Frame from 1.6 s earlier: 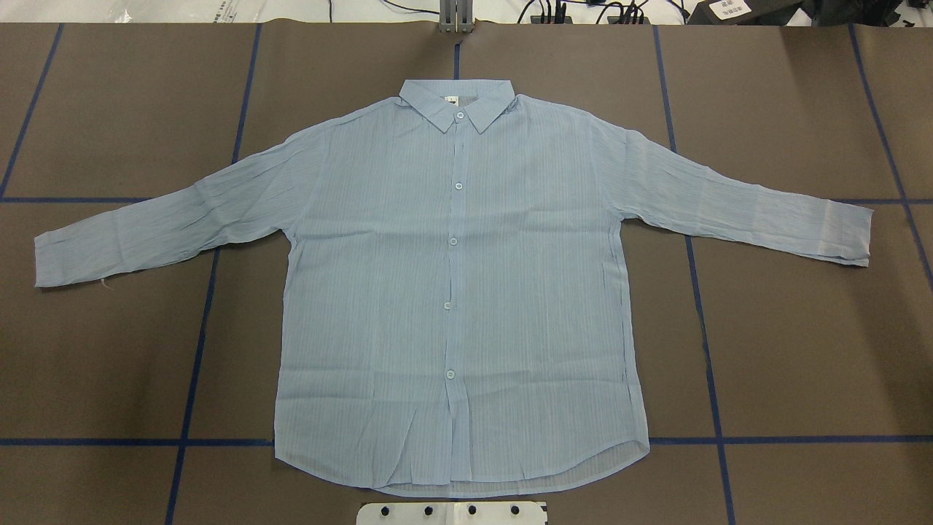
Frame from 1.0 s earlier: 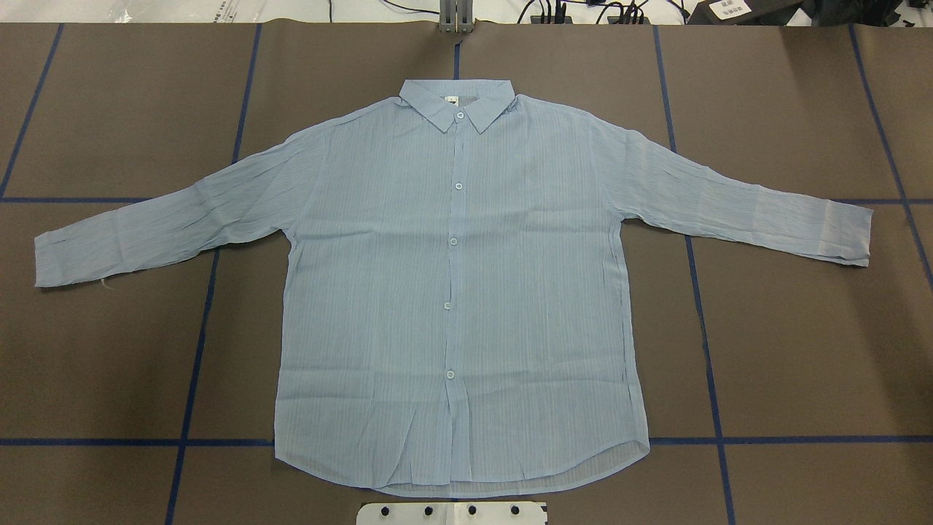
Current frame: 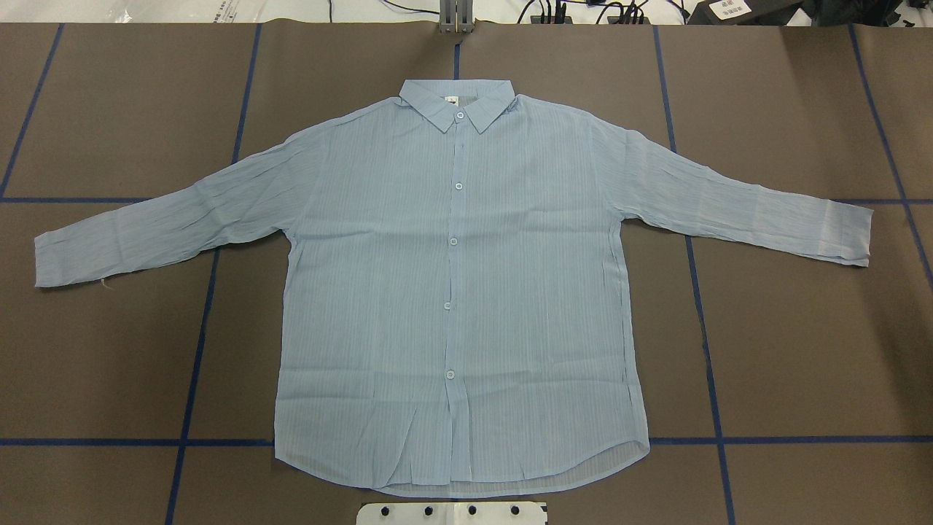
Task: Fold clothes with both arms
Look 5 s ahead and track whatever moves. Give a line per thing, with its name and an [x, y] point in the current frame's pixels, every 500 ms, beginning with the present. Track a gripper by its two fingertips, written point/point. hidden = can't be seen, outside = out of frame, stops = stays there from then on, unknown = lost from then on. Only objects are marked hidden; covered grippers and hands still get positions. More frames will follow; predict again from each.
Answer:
robot's right gripper: outside [912, 212]/outside [877, 231]/[922, 228] [863, 248]/[908, 243] [853, 251]/[894, 246] [843, 250]/[881, 245] [843, 251]/[877, 246] [846, 248]/[863, 245] [849, 243]/[856, 242] [847, 221]/[847, 221] [775, 149]/[775, 149]

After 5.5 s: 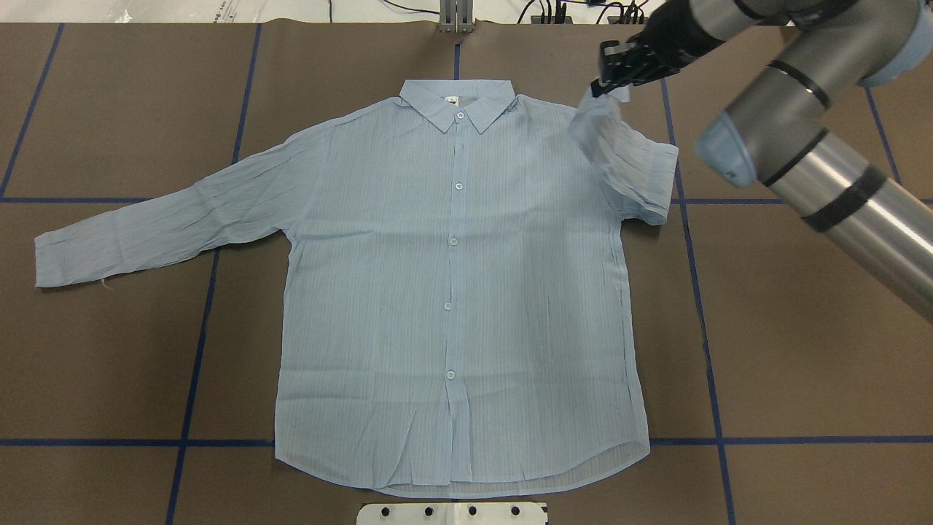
robot's left gripper: outside outside outside outside outside outside outside outside outside outside outside/[12, 202]
robot's right gripper: [596, 93]/[596, 93] [442, 95]/[443, 95] [410, 134]/[411, 134] [391, 155]/[406, 153] [360, 124]/[408, 121] [372, 133]/[425, 132] [407, 111]/[462, 112] [449, 103]/[507, 102] [578, 102]/[635, 92] [687, 93]/[743, 82] [705, 95]/[760, 86]

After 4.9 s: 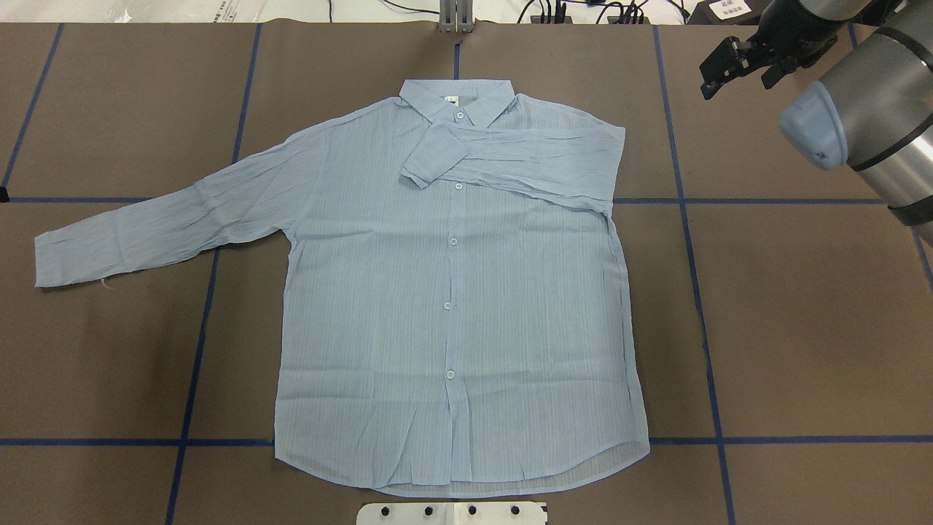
robot's left gripper: outside/[5, 197] outside/[26, 220] [28, 251]/[69, 240] [29, 257]/[70, 246] [20, 262]/[62, 251] [21, 269]/[62, 259] [28, 275]/[68, 266] [24, 280]/[59, 271] [25, 280]/[58, 272] [27, 281]/[60, 274] [32, 283]/[60, 276]

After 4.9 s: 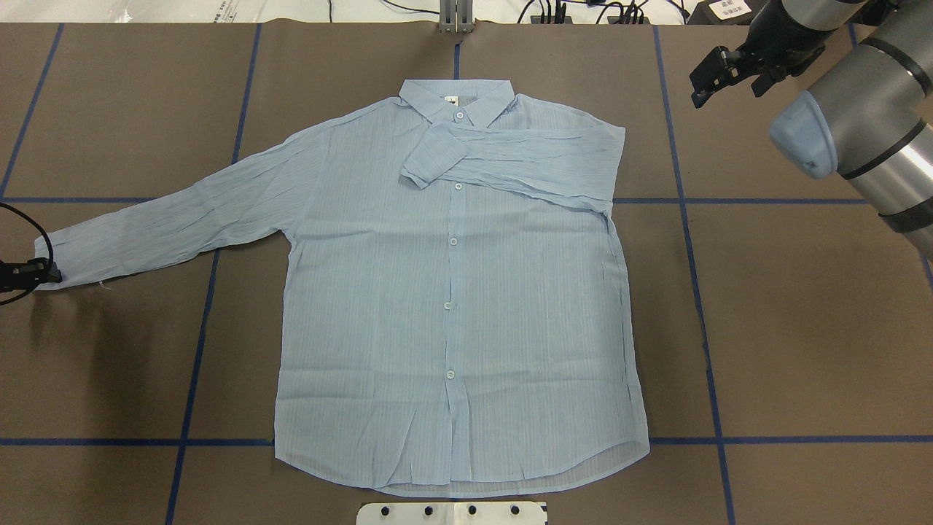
light blue button-up shirt: [427, 281] [427, 282] [427, 283] [430, 284] [441, 286] [451, 288] stops
robot's left gripper: [31, 283]/[61, 276] [44, 280]/[53, 278] [49, 274]/[51, 274] [60, 200]/[62, 199] [174, 95]/[176, 95] [329, 81]/[331, 80] [419, 99]/[421, 98] [458, 141]/[459, 140] [473, 153]/[475, 152] [519, 205]/[544, 194] [472, 206]/[520, 187]
robot's right gripper: [696, 104]/[751, 93] [696, 103]/[751, 93] [696, 102]/[751, 92] [701, 104]/[756, 95] [723, 123]/[779, 112] [740, 131]/[797, 121] [742, 132]/[800, 122] [743, 134]/[800, 124] [743, 135]/[801, 125] [745, 132]/[802, 124] [754, 144]/[810, 138]

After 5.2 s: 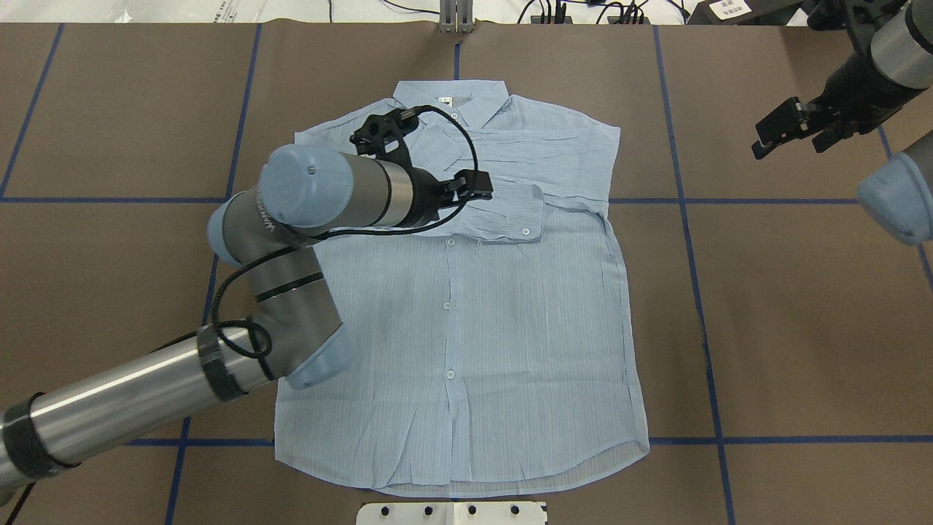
robot's left gripper: [439, 211]/[487, 193] [348, 230]/[404, 215] [269, 252]/[330, 239] [260, 257]/[321, 244] [263, 258]/[324, 245] [262, 258]/[323, 246] [262, 258]/[323, 246] [262, 259]/[323, 247] [261, 260]/[322, 248] [261, 298]/[320, 283] [263, 392]/[322, 376]
robot's right gripper: [755, 154]/[811, 148] [725, 215]/[785, 209] [658, 314]/[715, 311] [618, 395]/[673, 394] [616, 422]/[665, 421] [624, 425]/[657, 424] [630, 426]/[651, 426] [629, 428]/[648, 428] [636, 428]/[636, 428] [632, 428]/[632, 428] [629, 424]/[629, 424]

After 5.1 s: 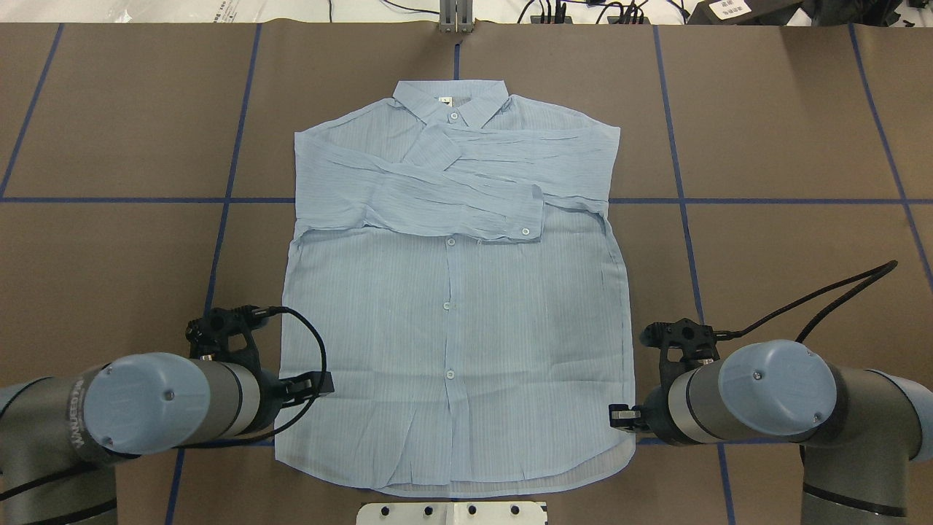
light blue button-up shirt: [456, 292] [456, 292] [456, 292] [456, 292] [456, 292] [456, 292] [456, 290] [455, 284] [455, 260] [454, 237] [453, 215]
robot's left gripper: [263, 400]/[322, 384] [265, 436]/[319, 423] [262, 437]/[311, 425] [265, 437]/[303, 428] [273, 436]/[296, 431] [284, 434]/[287, 434] [286, 429]/[286, 429] [272, 393]/[272, 393] [260, 372]/[260, 372] [265, 364]/[265, 364] [243, 277]/[243, 277]
robot's right gripper: [629, 424]/[629, 424] [626, 423]/[626, 423] [626, 420]/[626, 420] [627, 417]/[627, 417] [629, 411]/[629, 411] [631, 410]/[631, 410] [634, 398]/[634, 398] [634, 379]/[634, 379] [647, 353]/[647, 353] [656, 324]/[656, 324] [656, 260]/[656, 260]

